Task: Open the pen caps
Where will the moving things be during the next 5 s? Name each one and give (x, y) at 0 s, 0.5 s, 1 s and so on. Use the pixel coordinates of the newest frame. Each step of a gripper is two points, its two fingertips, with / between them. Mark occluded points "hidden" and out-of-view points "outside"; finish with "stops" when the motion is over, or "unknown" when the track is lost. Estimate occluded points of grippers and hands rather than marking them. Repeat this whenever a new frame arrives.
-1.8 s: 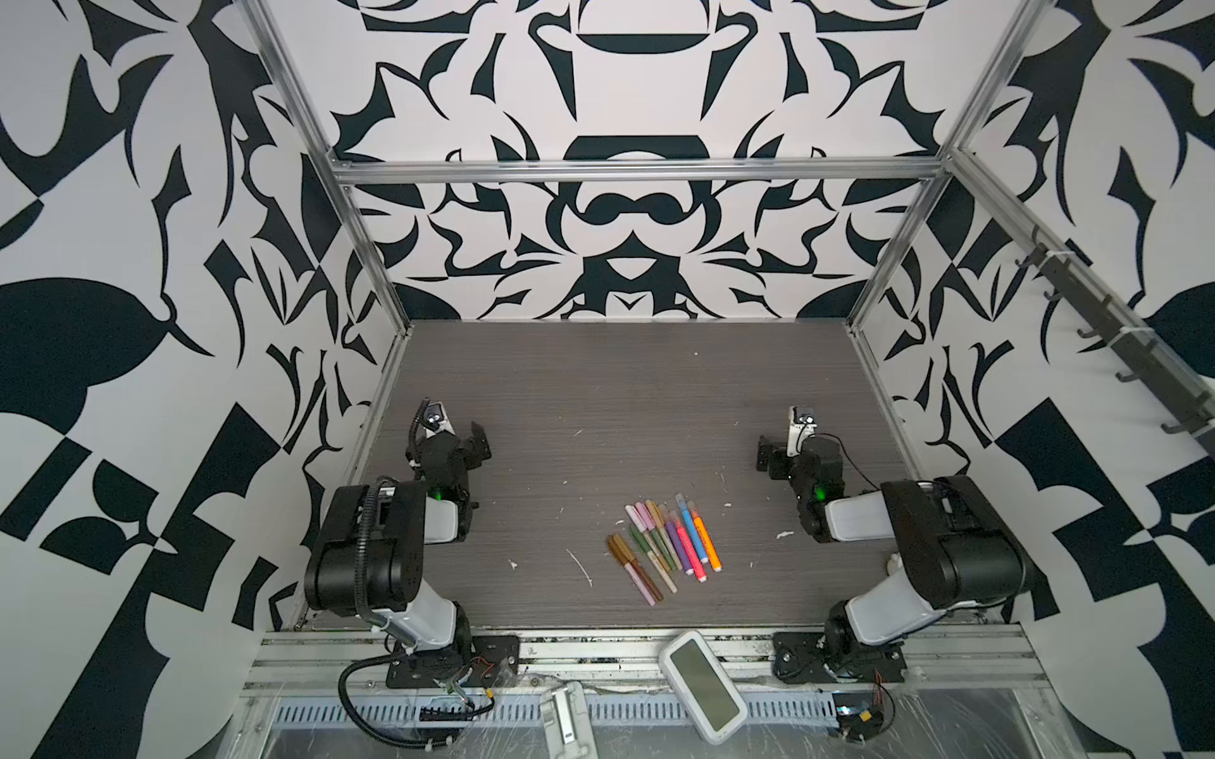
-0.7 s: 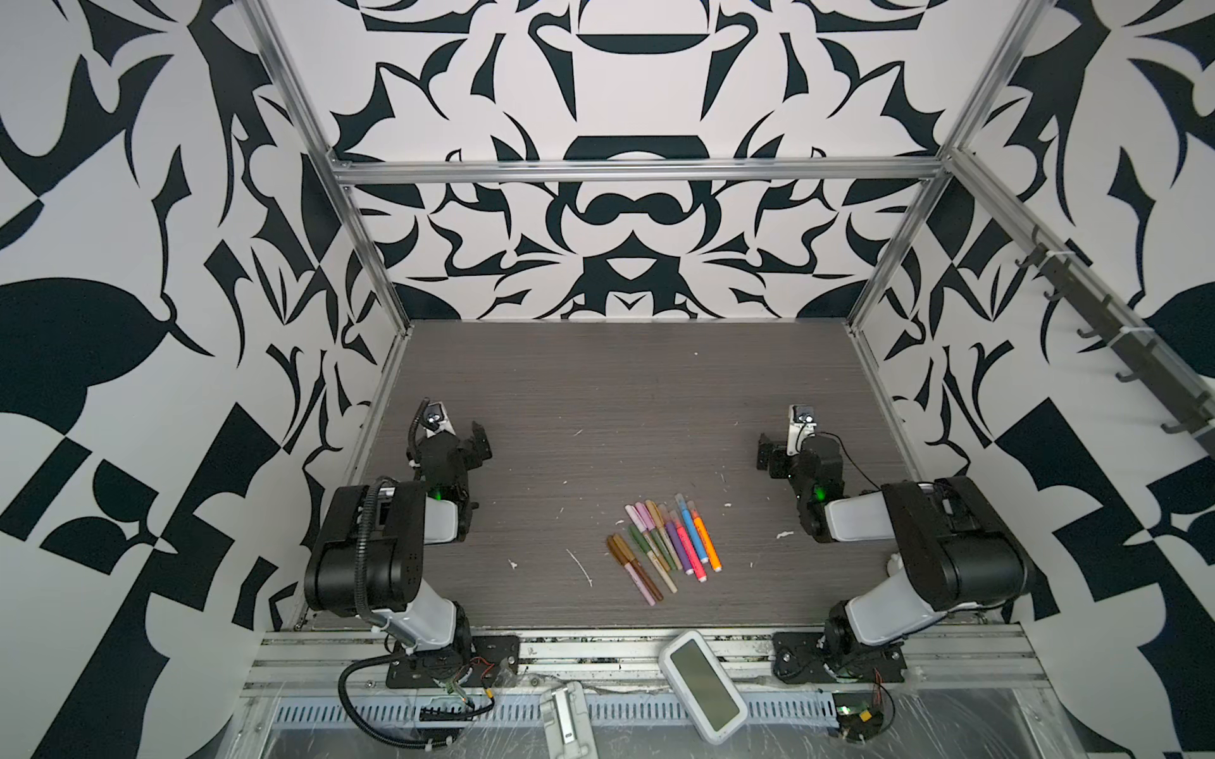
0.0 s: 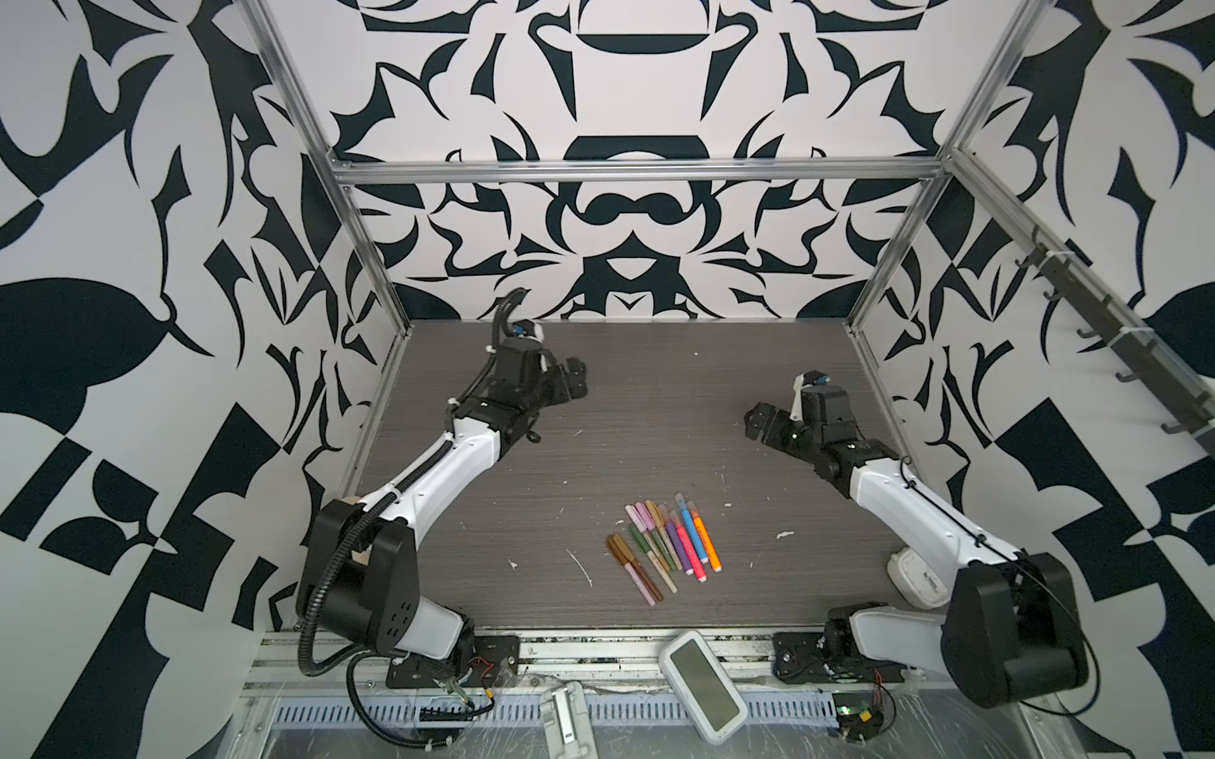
orange marker: (706, 541) (706, 541) (706, 541) (706, 541) (709, 539) (720, 537) (728, 524) (674, 498) (651, 483) (644, 470) (638, 457)
translucent orange cap: (691, 509) (691, 509) (691, 509) (691, 509) (693, 509) hidden hidden (657, 469) (632, 453) (626, 439) (621, 427)
robot's left gripper: (539, 378)/(583, 367) (533, 468)/(578, 452) (511, 516)/(554, 496) (516, 522)/(558, 501) (517, 526)/(558, 503) (498, 547)/(542, 519) (500, 568)/(543, 534) (528, 514)/(558, 471) (566, 458)/(609, 429) (601, 448)/(629, 422) (621, 434)/(637, 420)
robot's right gripper: (748, 417)/(789, 433) (730, 487)/(767, 493) (717, 542)/(733, 540) (710, 549)/(725, 547) (719, 552)/(734, 550) (719, 552)/(728, 550) (732, 543)/(739, 541) (678, 516)/(683, 514) (655, 501)/(660, 499) (644, 477)/(648, 476) (642, 472)/(646, 472)

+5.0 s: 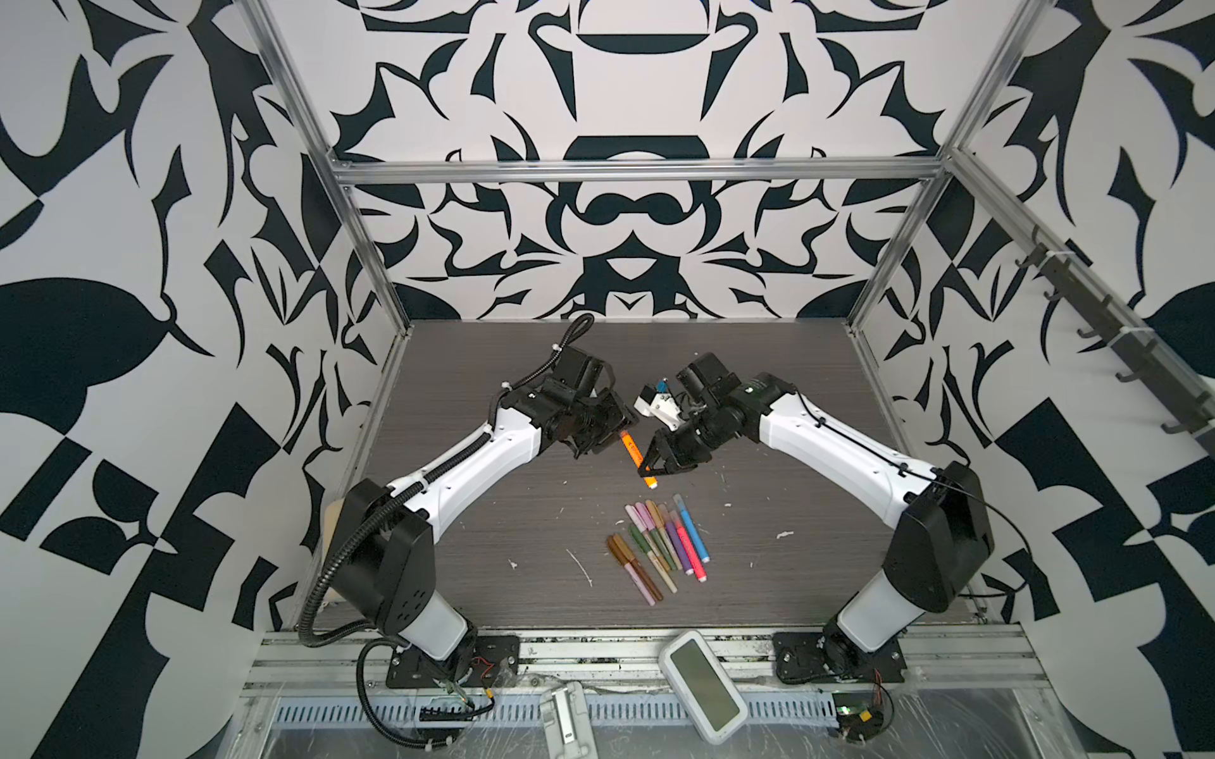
orange marker: (638, 457) (644, 457) (629, 440) (611, 439) (607, 441) (614, 437) (621, 435) (645, 466) (683, 487) (717, 477) (733, 471)
translucent orange cap: (621, 427) (626, 427) (610, 409) (592, 410) (587, 412) (595, 407) (605, 403) (568, 377) (579, 381) (608, 418) (617, 433)
robot's left gripper: (621, 434)/(637, 420) (630, 428)/(635, 424) (607, 402)/(612, 398) (591, 412)/(596, 408) (582, 416)/(587, 412) (587, 409)/(592, 405) (609, 396)/(614, 392) (600, 398)/(604, 394) (570, 359)/(575, 355) (614, 431)/(619, 429) (617, 430)/(622, 429)
robot's right gripper: (641, 472)/(645, 471) (646, 474)/(650, 473) (653, 446)/(663, 445) (640, 435)/(649, 434) (637, 436)/(646, 436) (626, 441)/(634, 440) (618, 442)/(624, 442) (620, 446)/(623, 445) (678, 505)/(682, 504) (726, 479)/(732, 480) (727, 478)/(733, 479)

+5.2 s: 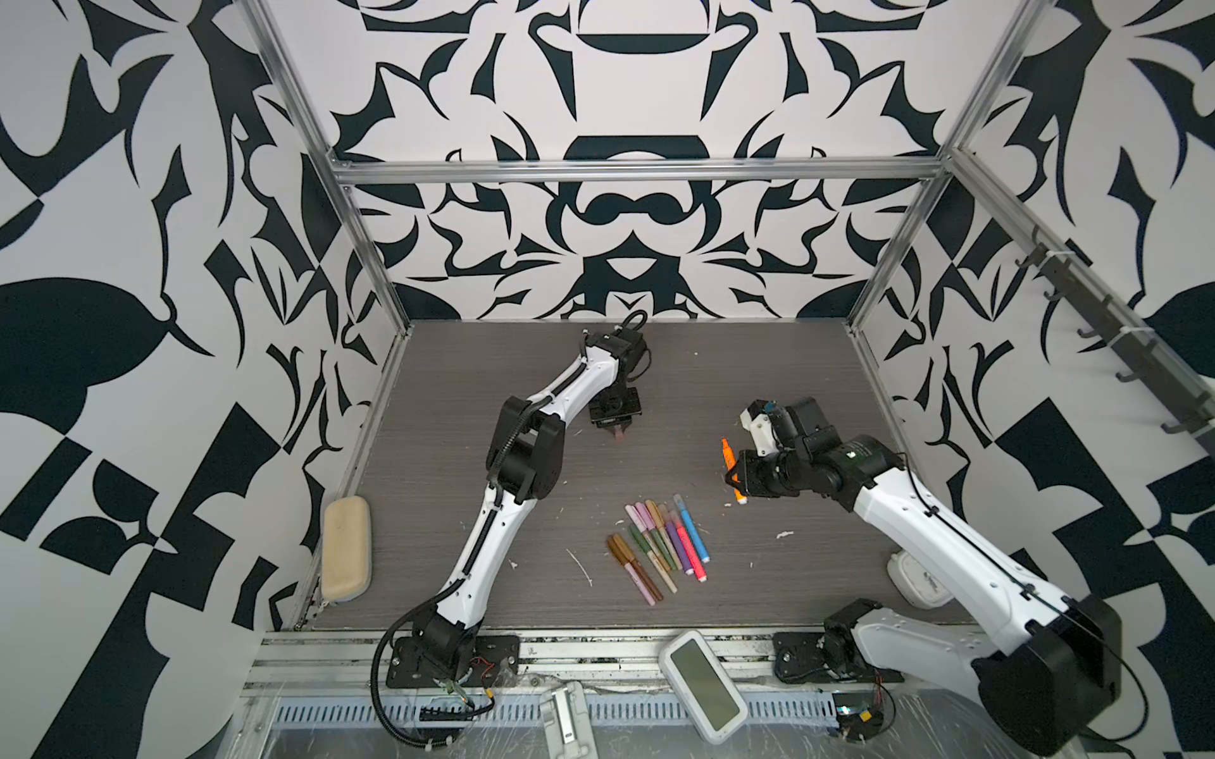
orange marker: (733, 471) (727, 476) (720, 474) (713, 466) (690, 431) (658, 432) (651, 440) stops
robot's left gripper: (616, 432)/(621, 431) (611, 439)/(616, 438) (607, 439)/(618, 439) (605, 438)/(618, 438) (571, 417)/(588, 412) (539, 429)/(555, 422) (539, 421)/(555, 413) (543, 420)/(558, 412) (546, 419)/(560, 411) (541, 416)/(555, 407) (539, 450)/(551, 438)
robot's right gripper: (727, 479)/(733, 479) (722, 485)/(728, 485) (713, 483)/(719, 484) (710, 474)/(715, 475) (679, 438)/(685, 438) (648, 443)/(654, 443) (644, 446)/(654, 447) (647, 446)/(653, 447) (641, 446)/(657, 446) (682, 457)/(697, 454) (706, 513)/(719, 509)

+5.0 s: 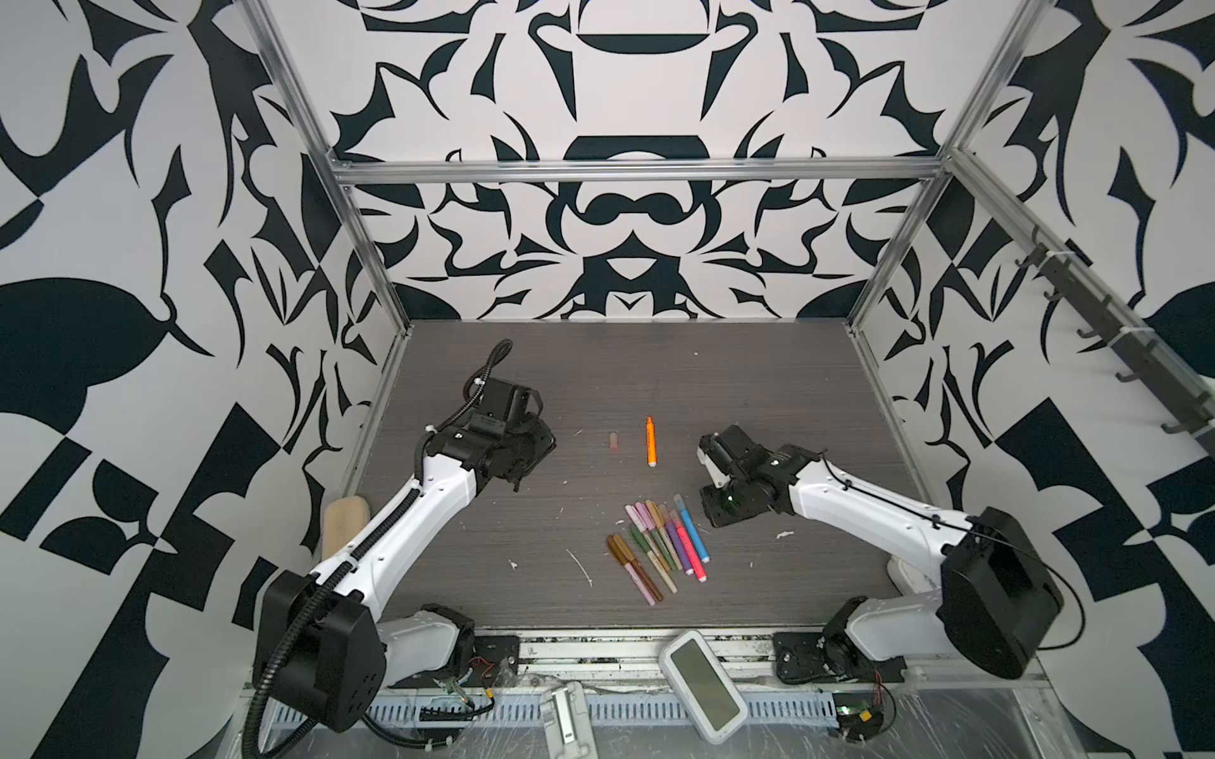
blue marker: (693, 533) (693, 533) (693, 533) (693, 529) (697, 526) (710, 518) (713, 517) (714, 516) (710, 516) (704, 498) (676, 459)
translucent blue cap: (680, 501) (680, 501) (680, 501) (674, 501) (678, 499) (695, 490) (695, 488) (695, 488) (693, 489) (688, 470) (662, 427)
robot's left gripper: (539, 450)/(551, 438) (546, 445)/(557, 433) (553, 450)/(563, 437) (555, 451)/(565, 438) (558, 447)/(568, 435) (558, 447)/(568, 434) (559, 449)/(569, 436) (560, 448)/(570, 436) (560, 448)/(570, 435) (606, 434)/(620, 424) (642, 436)/(654, 427)
robot's right gripper: (706, 513)/(719, 509) (701, 532)/(712, 529) (698, 544)/(709, 541) (703, 544)/(714, 541) (705, 543)/(715, 540) (716, 534)/(730, 529) (716, 529)/(732, 523) (710, 524)/(726, 519) (713, 529)/(722, 526) (703, 502)/(709, 499) (676, 475)/(681, 473)

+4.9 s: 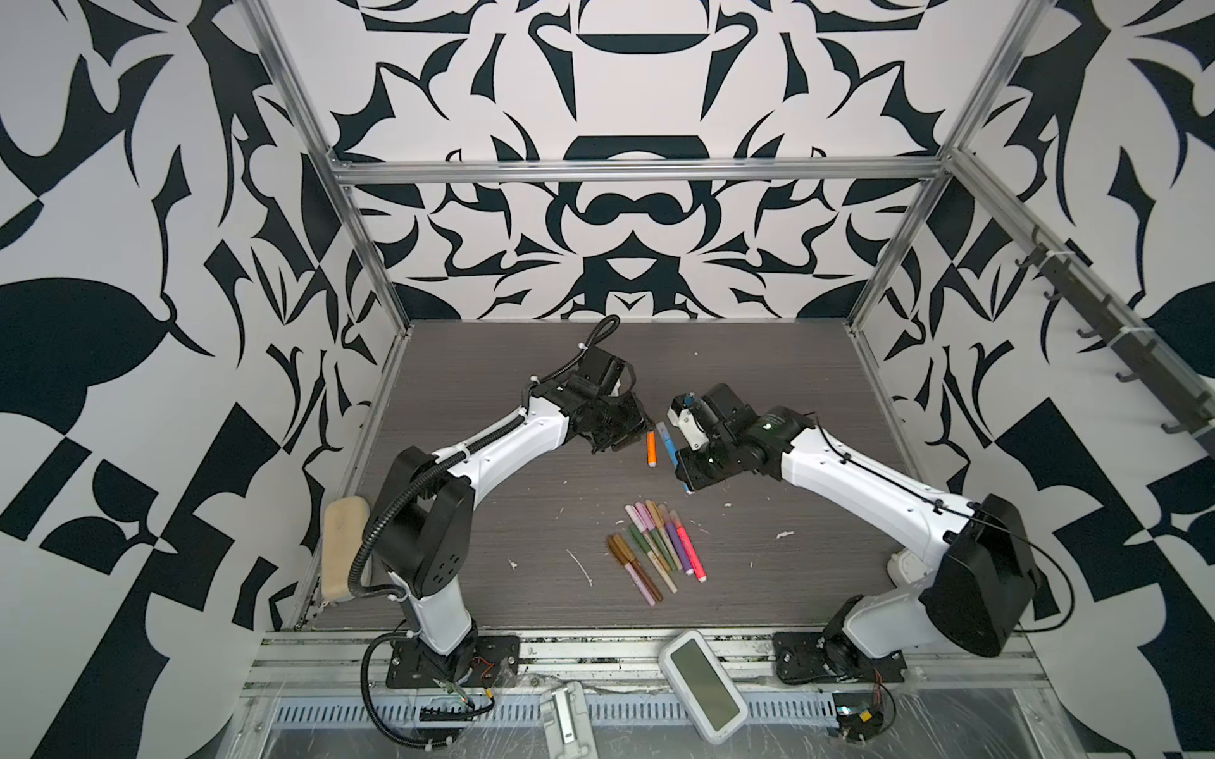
blue marker: (676, 459) (678, 459) (661, 461) (659, 458) (659, 457) (659, 458) (659, 460) (659, 462) (660, 464) (700, 474) (712, 460)
translucent blue cap: (661, 427) (668, 427) (649, 427) (648, 426) (645, 425) (644, 426) (644, 428) (637, 418) (612, 376) (591, 391) (582, 421)
robot's left gripper: (641, 436)/(655, 427) (643, 431)/(655, 422) (647, 428)/(658, 420) (649, 429)/(659, 422) (651, 429)/(655, 425) (650, 432)/(655, 428) (649, 433)/(655, 429) (649, 431)/(654, 427) (638, 420)/(642, 415) (564, 364)/(568, 360) (582, 421)/(587, 419)
robot's right gripper: (678, 475)/(683, 473) (676, 471)/(682, 471) (661, 471)/(666, 471) (658, 469)/(662, 469) (657, 468)/(662, 468) (658, 444)/(668, 447) (648, 454)/(657, 457) (648, 470)/(656, 472) (646, 466)/(650, 466) (692, 498)/(696, 498) (706, 472)/(711, 473)

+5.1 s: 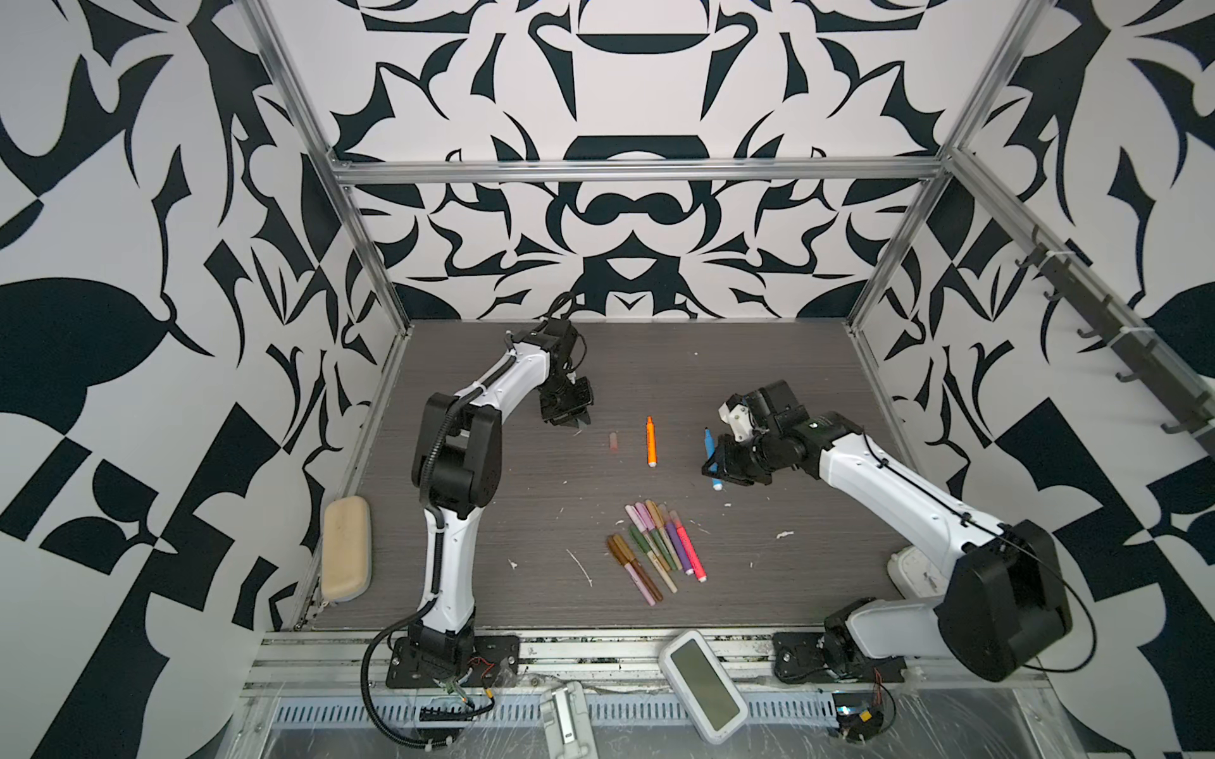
blue marker: (712, 457) (708, 455) (708, 455) (709, 455) (710, 454) (710, 454) (708, 455) (708, 455) (701, 453) (695, 450) (689, 448)
translucent blue cap: (581, 425) (587, 436) (594, 436) (598, 438) (601, 440) stops
robot's left gripper: (584, 425)/(589, 423) (590, 438)/(596, 436) (596, 439)/(602, 437) (604, 442)/(609, 440) (604, 442)/(609, 440) (605, 435)/(612, 432) (605, 435)/(613, 432) (605, 438)/(612, 434) (605, 442)/(614, 438) (604, 440)/(613, 436) (583, 426)/(591, 420)
robot's right gripper: (703, 471)/(709, 473) (699, 468)/(704, 470) (699, 468)/(704, 469) (700, 466)/(705, 467) (700, 466)/(705, 468) (700, 466)/(705, 468) (699, 468)/(703, 469) (699, 468)/(703, 469) (699, 468)/(703, 469) (697, 464)/(701, 464) (677, 454)/(681, 455)

